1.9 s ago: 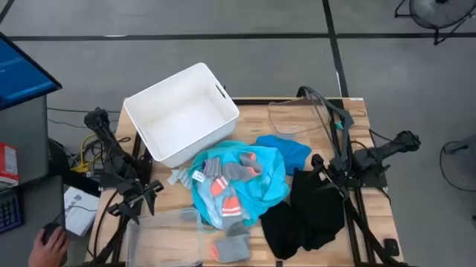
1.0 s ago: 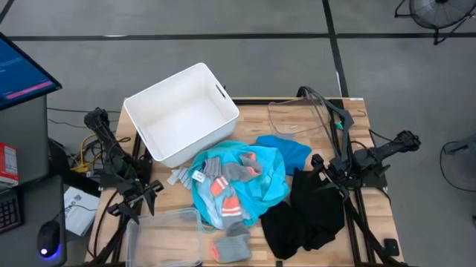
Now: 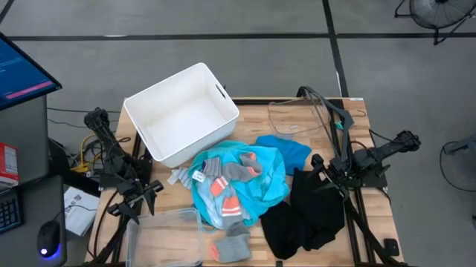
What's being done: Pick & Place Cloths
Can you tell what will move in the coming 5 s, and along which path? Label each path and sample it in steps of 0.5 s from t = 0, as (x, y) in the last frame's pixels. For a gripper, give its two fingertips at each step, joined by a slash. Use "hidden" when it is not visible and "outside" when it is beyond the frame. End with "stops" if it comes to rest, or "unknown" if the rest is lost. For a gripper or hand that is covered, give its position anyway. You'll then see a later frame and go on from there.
robot's left gripper: (152, 217)/(139, 225) (151, 217)/(138, 225) (139, 207)/(123, 214) (125, 192)/(109, 200) (123, 170)/(109, 182) (136, 148)/(124, 160) (176, 163)/(172, 178) (194, 209)/(181, 228) (238, 208)/(231, 222) (230, 172)/(221, 184) (205, 142)/(204, 155)
robot's right gripper: (312, 192)/(304, 181) (312, 192)/(304, 181) (312, 192)/(304, 181) (312, 192)/(304, 181) (312, 192)/(304, 181) (310, 189)/(303, 178) (314, 184)/(305, 176) (316, 180)/(307, 176) (355, 150)/(339, 144) (338, 170)/(324, 158) (293, 193)/(286, 178)

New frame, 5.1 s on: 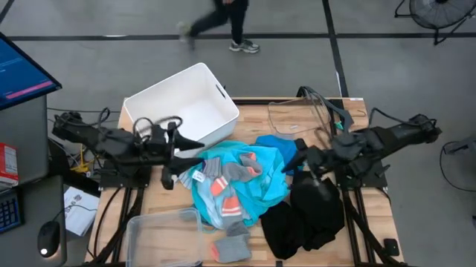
short gray sock with orange stripes: (238, 171) (238, 171) (238, 172) (237, 172) (239, 176) (277, 113) (300, 95) (297, 102) (296, 113) (296, 120) (296, 120)
robot's left gripper: (205, 146)/(205, 158) (200, 173)/(200, 184) (211, 162)/(211, 175) (211, 150)/(210, 169) (212, 152)/(210, 169) (218, 150)/(218, 164) (182, 114)/(178, 133) (192, 120)/(194, 134) (196, 174)/(195, 185) (210, 184)/(207, 196) (213, 165)/(207, 181)
robot's right gripper: (286, 189)/(280, 174) (262, 179)/(263, 164) (255, 176)/(256, 160) (253, 177)/(254, 165) (260, 154)/(260, 154) (285, 94)/(285, 94) (312, 75)/(312, 75) (309, 82)/(309, 82) (301, 94)/(304, 91) (293, 136)/(299, 128) (287, 198)/(288, 187)

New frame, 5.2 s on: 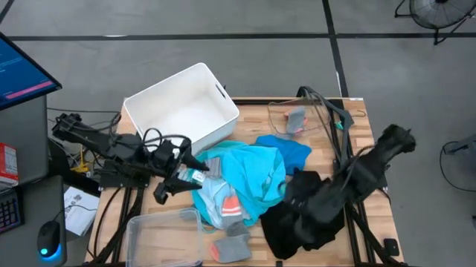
gray sock with white tag: (210, 168) (210, 168) hidden (210, 168) (210, 168) (210, 168) (210, 168) hidden hidden (207, 175) (206, 193)
robot's left gripper: (209, 172)/(202, 188) (214, 161)/(217, 175) (216, 166)/(217, 179) (215, 159)/(217, 171) (214, 164)/(215, 166) (220, 178)/(220, 178) (215, 180)/(215, 188) (221, 168)/(222, 180) (219, 162)/(220, 166) (222, 169)/(222, 169) (206, 190)/(206, 190)
robot's right gripper: (278, 223)/(280, 211) (268, 226)/(272, 214) (267, 203)/(271, 190) (269, 202)/(273, 189) (268, 203)/(272, 190) (270, 218)/(272, 205) (273, 225)/(277, 211) (271, 220)/(274, 204) (271, 216)/(273, 200) (261, 206)/(264, 189) (233, 199)/(235, 180)

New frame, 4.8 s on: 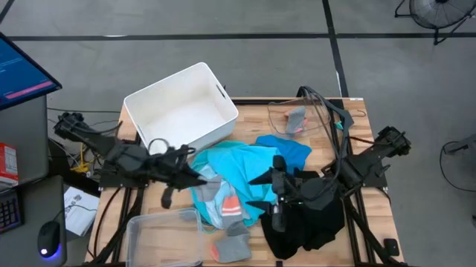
gray sock with white tag: (206, 189) (205, 198) (205, 200) (205, 200) (205, 200) (205, 198) (245, 142) (278, 110) (287, 111) (290, 117) (289, 123)
robot's left gripper: (208, 182)/(208, 182) (206, 190)/(206, 190) (206, 192)/(206, 192) (206, 192)/(206, 192) (204, 191)/(204, 191) (207, 189)/(207, 189) (206, 189)/(205, 197) (193, 222)/(187, 230) (165, 202)/(153, 212) (142, 187)/(127, 198) (138, 171)/(124, 182)
robot's right gripper: (245, 202)/(246, 183) (221, 197)/(223, 178) (219, 199)/(221, 180) (219, 200)/(220, 182) (214, 204)/(214, 186) (210, 196)/(210, 195) (252, 141)/(252, 141) (297, 99)/(297, 99) (298, 103)/(298, 103) (295, 103)/(295, 103) (296, 112)/(299, 110)

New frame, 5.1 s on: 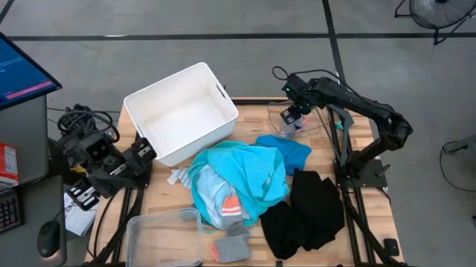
long gray sock with orange stripes: (233, 232) (233, 232) (233, 232) (233, 232) (233, 232) (233, 232) (227, 207) (224, 193) (222, 184) (221, 176) (221, 176)
light blue cloth: (216, 197) (216, 197) (216, 197) (216, 197) (216, 197) (216, 197) (224, 188) (222, 180) (218, 174) (215, 169) (215, 169)
robot's left gripper: (140, 170)/(125, 181) (199, 191)/(195, 202) (229, 213)/(226, 222) (235, 214)/(230, 224) (238, 212)/(234, 222) (233, 208)/(232, 209) (228, 198)/(228, 198) (199, 158)/(199, 158) (209, 148)/(209, 148) (211, 143)/(211, 143) (214, 143)/(214, 144)
robot's right gripper: (295, 113)/(301, 109) (280, 130)/(284, 124) (300, 208)/(297, 196) (282, 239)/(283, 223) (285, 249)/(286, 233) (282, 246)/(284, 230) (266, 224)/(269, 208) (234, 191)/(238, 175) (220, 216)/(225, 201) (230, 199)/(237, 184) (230, 186)/(237, 172)

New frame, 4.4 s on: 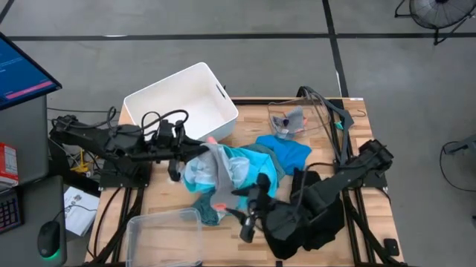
long gray sock with orange stripes: (221, 177) (221, 176) (222, 175) (250, 149) (298, 106) (318, 106) (302, 113) (291, 115) stops
light blue cloth: (215, 169) (215, 169) (214, 169) (212, 178) (209, 192) (208, 197) stops
robot's left gripper: (211, 145)/(211, 145) (214, 142)/(214, 142) (214, 145)/(214, 145) (217, 149)/(217, 155) (222, 154)/(223, 164) (159, 88)/(159, 91) (182, 103)/(182, 103) (203, 134)/(203, 135) (221, 175)/(222, 185) (238, 182)/(237, 192) (213, 151)/(212, 165)
robot's right gripper: (225, 206)/(231, 191) (231, 187)/(239, 173) (227, 181)/(230, 175) (242, 177)/(242, 177) (308, 91)/(308, 91) (325, 81)/(325, 81) (298, 94)/(298, 94) (295, 105)/(299, 102) (300, 98)/(311, 89) (316, 167)/(316, 154) (294, 223)/(297, 204)

